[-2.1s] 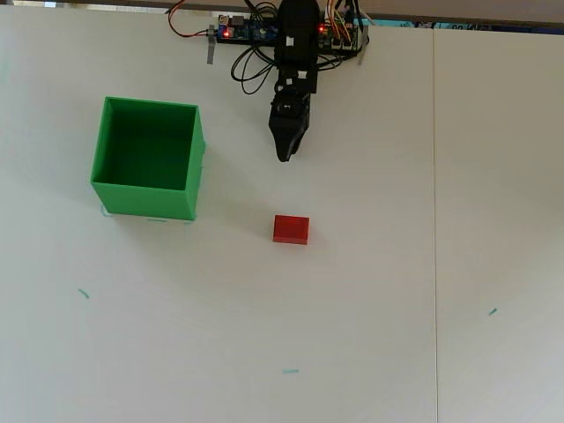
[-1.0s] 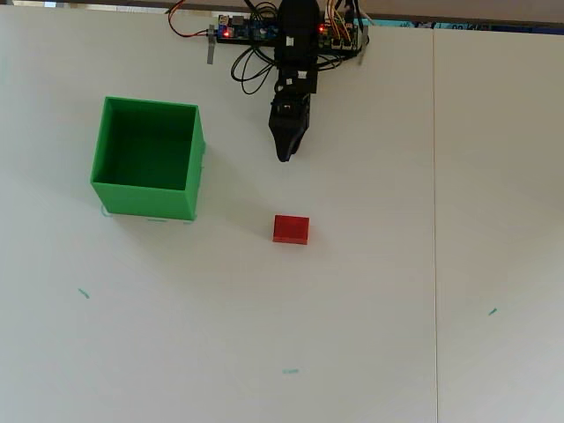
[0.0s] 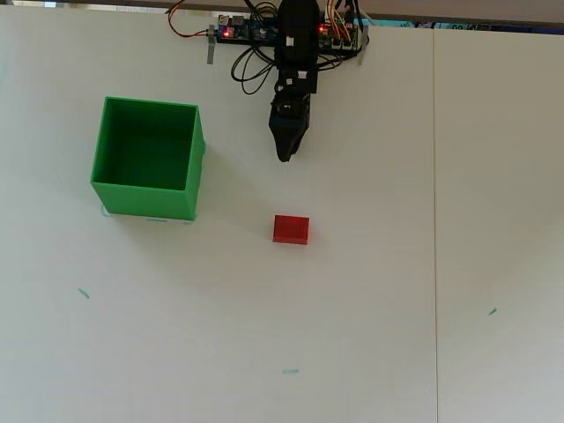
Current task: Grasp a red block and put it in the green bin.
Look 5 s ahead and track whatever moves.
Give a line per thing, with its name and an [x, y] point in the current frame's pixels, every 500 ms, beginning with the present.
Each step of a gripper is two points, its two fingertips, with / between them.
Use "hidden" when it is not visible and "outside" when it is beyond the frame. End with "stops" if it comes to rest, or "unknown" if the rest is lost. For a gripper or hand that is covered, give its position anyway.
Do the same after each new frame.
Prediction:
black robot gripper: [283, 160]/[288, 157] [298, 173]/[300, 167] [306, 184]/[305, 175] [284, 189]/[285, 176] [265, 194]/[268, 178] [262, 203]/[266, 185] [259, 211]/[264, 191] [274, 227]/[277, 204] [282, 241]/[284, 216] [293, 245]/[294, 219] [302, 250]/[301, 222]

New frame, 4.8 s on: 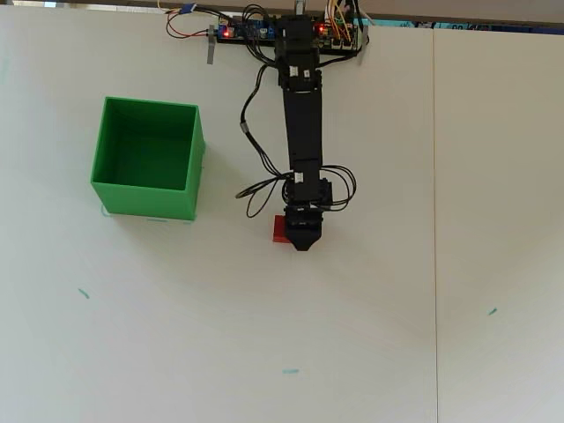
red block: [291, 229] [291, 229] [291, 229] [289, 230] [219, 168] [155, 155] [123, 154] [113, 144] [118, 151] [131, 166] [144, 182]
black robot gripper: [302, 249]/[301, 222] [301, 251]/[300, 223] [297, 252]/[297, 224] [292, 249]/[292, 227] [216, 184]/[221, 167] [148, 170]/[158, 154] [115, 169]/[125, 153] [104, 158]/[115, 144] [111, 152]/[123, 140] [130, 148]/[143, 139] [148, 144]/[162, 138]

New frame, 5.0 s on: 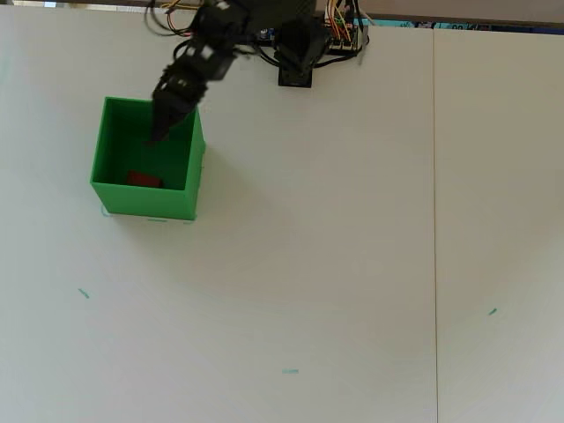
black robot gripper: [148, 144]/[162, 138] [248, 100]/[255, 98] [267, 133]/[271, 131] [272, 158]/[275, 154] [276, 161]/[279, 158] [281, 162]/[284, 158] [286, 162]/[289, 158] stops

